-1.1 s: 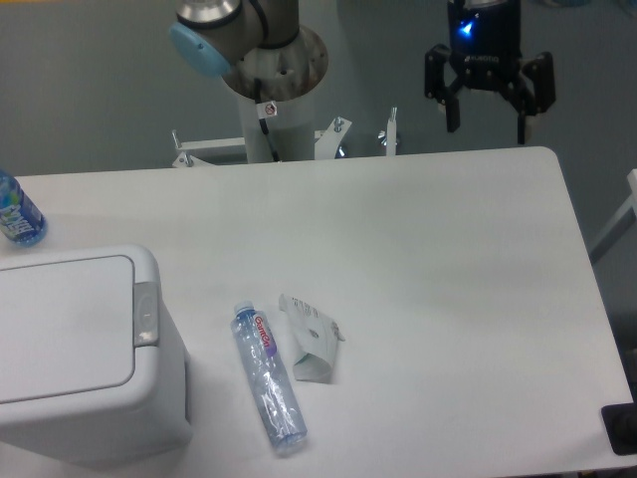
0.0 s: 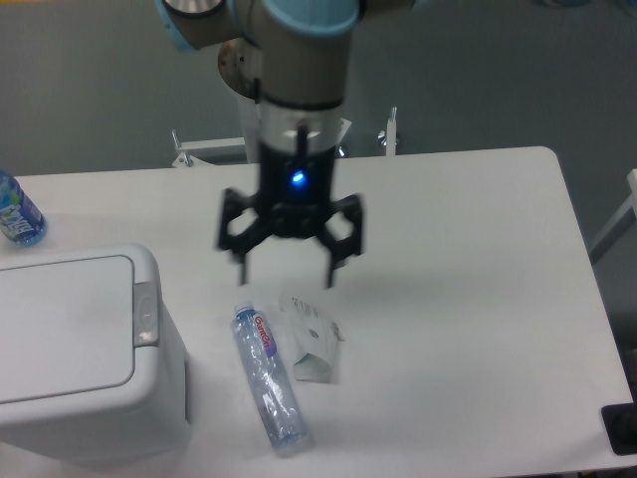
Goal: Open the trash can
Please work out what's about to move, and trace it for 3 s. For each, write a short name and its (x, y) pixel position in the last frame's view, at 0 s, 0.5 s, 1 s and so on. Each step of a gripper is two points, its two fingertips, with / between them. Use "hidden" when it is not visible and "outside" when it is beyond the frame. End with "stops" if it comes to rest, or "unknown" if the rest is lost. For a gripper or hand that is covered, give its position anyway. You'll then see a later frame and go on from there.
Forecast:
gripper: (329, 281)/(250, 280) (231, 315)/(149, 308) (223, 318)/(141, 310) (226, 326)/(146, 319) (228, 326)/(148, 320) (228, 329)/(149, 323) (231, 337)/(151, 331)

